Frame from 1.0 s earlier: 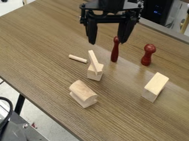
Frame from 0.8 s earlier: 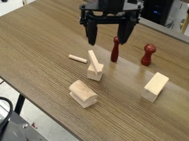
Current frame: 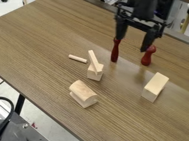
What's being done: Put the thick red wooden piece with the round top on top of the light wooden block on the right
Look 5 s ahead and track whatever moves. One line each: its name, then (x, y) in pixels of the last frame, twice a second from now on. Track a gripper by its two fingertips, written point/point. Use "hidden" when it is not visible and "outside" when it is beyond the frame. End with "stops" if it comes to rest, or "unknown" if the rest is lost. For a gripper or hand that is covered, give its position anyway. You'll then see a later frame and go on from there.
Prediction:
thick red wooden piece with round top: (148, 55) (148, 55) (148, 55) (148, 55) (147, 55) (154, 56) (165, 58) (168, 61) (168, 63) (167, 66) (163, 67)
black robot gripper: (119, 39)/(143, 51) (132, 45)/(150, 57) (138, 46)/(155, 57) (139, 50)/(153, 61) (140, 52)/(150, 60) (146, 53)/(157, 62) (157, 54)/(168, 64) (159, 57)/(171, 67) (159, 60)/(171, 69) (157, 62)/(170, 72) (154, 64)/(166, 73)

